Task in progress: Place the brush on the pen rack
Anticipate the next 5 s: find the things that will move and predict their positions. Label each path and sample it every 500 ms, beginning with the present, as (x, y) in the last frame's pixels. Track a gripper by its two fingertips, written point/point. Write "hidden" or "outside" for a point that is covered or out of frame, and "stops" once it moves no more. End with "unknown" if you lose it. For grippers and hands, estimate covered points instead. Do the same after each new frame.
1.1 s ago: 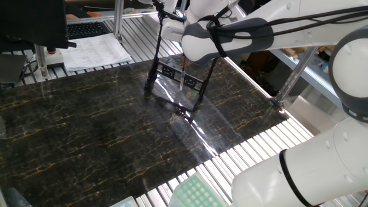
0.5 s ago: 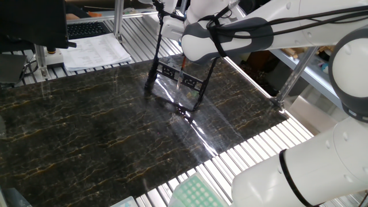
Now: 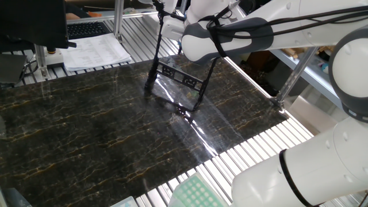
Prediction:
brown calligraphy brush: (185, 57) (185, 58) (182, 56) (180, 54) (179, 54) (179, 54) (178, 54) (178, 53) (182, 56) (178, 53) (178, 54)
gripper: (186, 56)/(185, 55) (186, 56)/(185, 55) (196, 59)/(174, 52) (194, 59)/(171, 53) (191, 59)/(168, 56) (190, 58)/(167, 58) (188, 56)/(166, 59) (188, 56)/(166, 59) (188, 56)/(166, 59) (177, 57)/(176, 57) (170, 58)/(170, 58)

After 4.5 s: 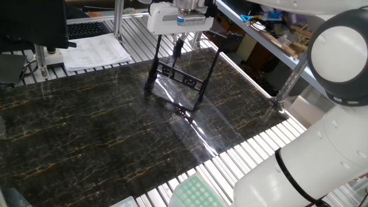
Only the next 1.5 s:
gripper: (186, 56)/(168, 59) (173, 58)/(173, 58) (168, 58)/(168, 58) (168, 57)/(168, 57)

